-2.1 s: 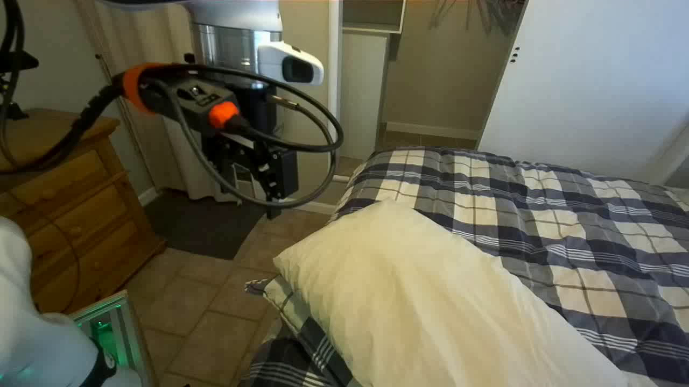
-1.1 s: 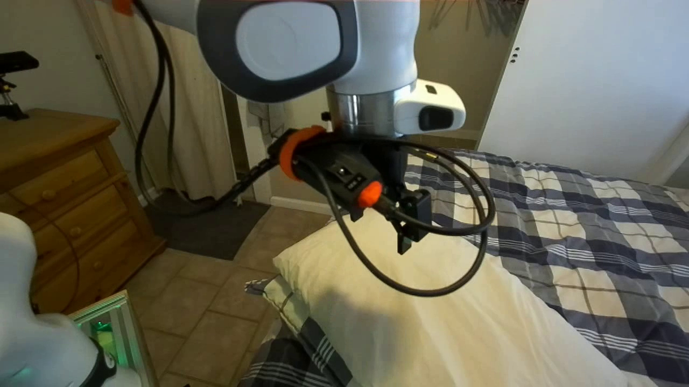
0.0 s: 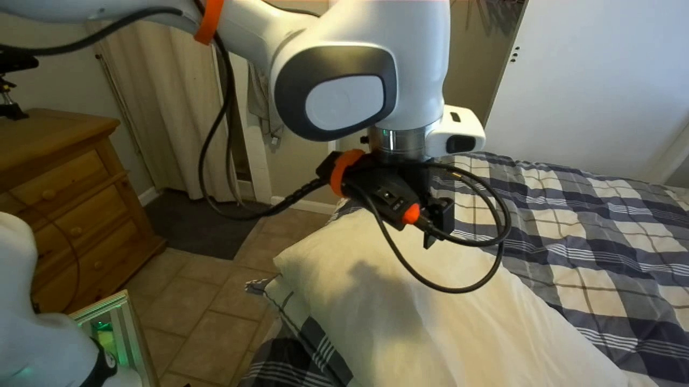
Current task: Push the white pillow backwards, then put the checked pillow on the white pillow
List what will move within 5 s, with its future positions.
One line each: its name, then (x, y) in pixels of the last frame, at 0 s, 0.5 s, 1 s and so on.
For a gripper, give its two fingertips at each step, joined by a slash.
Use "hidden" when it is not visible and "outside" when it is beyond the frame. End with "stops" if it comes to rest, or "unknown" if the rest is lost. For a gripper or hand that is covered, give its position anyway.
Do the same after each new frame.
white pillow: (439, 320) (439, 320) (439, 320) (439, 321) (442, 322) (443, 322) (445, 319) (456, 310) (475, 295) (481, 293) (494, 290)
gripper: (429, 246)/(388, 220) (437, 253)/(401, 228) (434, 272)/(400, 246) (433, 284)/(401, 256) (430, 289)/(407, 269) (426, 287)/(419, 281) (426, 280)/(424, 278) (450, 254)/(447, 252) (468, 230)/(465, 228) (470, 229)/(467, 227) (493, 235)/(490, 233)

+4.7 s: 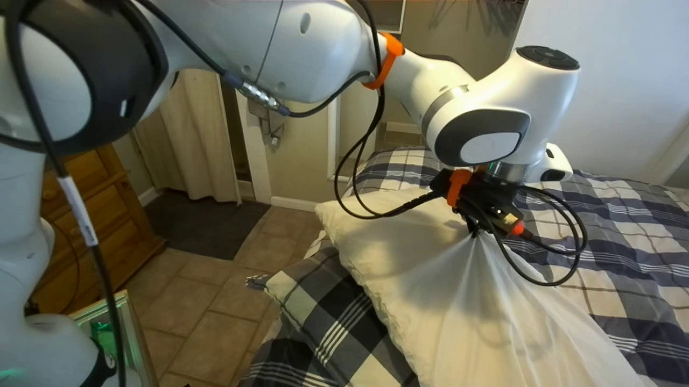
white pillow: (482, 295) (505, 285) (510, 282) (514, 280) (517, 278) (512, 279) (522, 272) (516, 279) (510, 286) stops
gripper: (475, 236)/(473, 234) (508, 229)/(505, 227) (518, 215)/(515, 214) (520, 205)/(517, 204) (515, 211)/(512, 211) (509, 216)/(506, 215) (517, 203)/(514, 202) (530, 185)/(516, 184) (527, 181)/(491, 177) (503, 200)/(465, 188) (486, 206)/(453, 192)

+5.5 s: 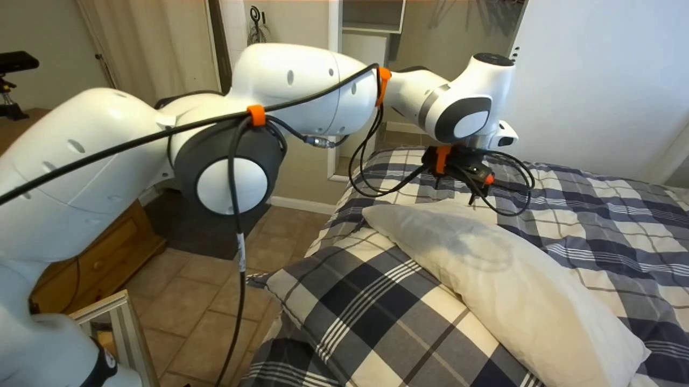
gripper: (470, 203)/(439, 190) (427, 201)/(402, 187) (413, 215)/(389, 204) (395, 226)/(372, 215) (383, 227)/(361, 216) (348, 231)/(330, 222) (358, 243)/(339, 236) (353, 244)/(333, 238) (344, 243)/(325, 245) (356, 244)/(338, 249) (350, 248)/(342, 250)

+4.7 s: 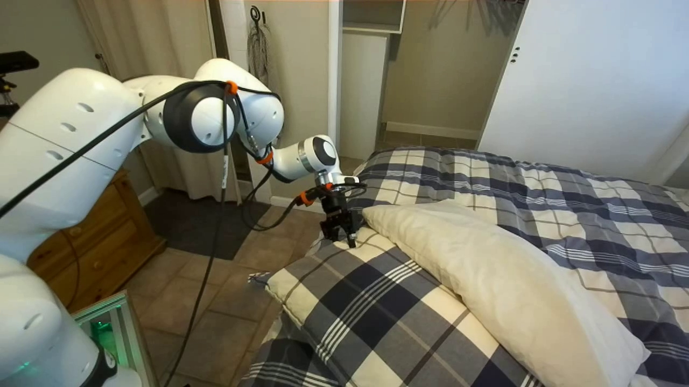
white pillow: (510, 286) (510, 286) (510, 286) (509, 286) (502, 287) (497, 289) (496, 291) (496, 292) (496, 292) (494, 293) (488, 295)
checked pillow: (396, 333) (396, 333) (395, 330) (386, 322) (367, 312) (350, 298) (335, 284) (324, 281) (320, 282) (309, 276) (269, 257)
gripper: (353, 247)/(340, 251) (347, 248)/(344, 249) (343, 242)/(343, 243) (331, 228)/(331, 228) (304, 220)/(304, 220) (290, 195)/(290, 195) (282, 173)/(282, 173) (271, 170)/(270, 170) (271, 173)/(271, 173) (262, 166)/(263, 166) (220, 129)/(220, 130)

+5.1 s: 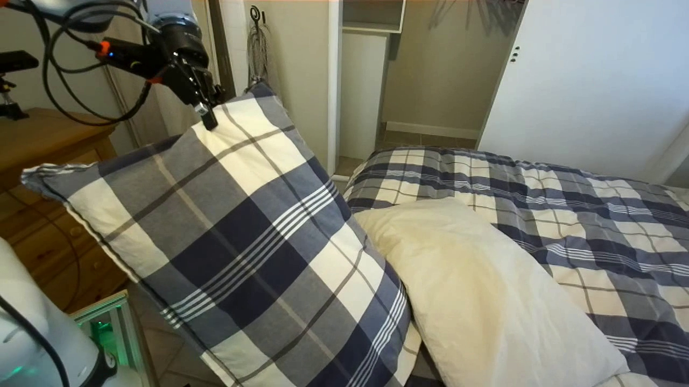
checked pillow: (264, 255) (245, 241) (240, 237) (248, 235) (279, 221) (306, 182) (332, 151) (346, 155) (363, 171) (393, 180) (432, 185)
gripper: (217, 126)/(218, 126) (217, 107)/(219, 107) (219, 103)/(220, 103) (252, 105)/(253, 105) (336, 77)/(337, 76) (388, 14)/(389, 13) outside outside outside outside outside

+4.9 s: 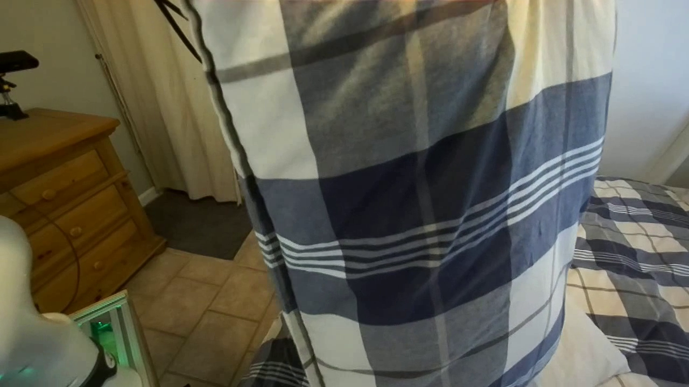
checked pillow: (411, 187) (490, 181) (538, 192) (581, 205) (581, 215) (581, 225) (581, 236) (571, 220) (553, 217) (536, 219) (523, 225)
gripper: outside outside outside outside outside outside outside (672, 16)/(672, 15) (626, 43)/(626, 42) (583, 54)/(583, 54) (559, 69)/(560, 59)

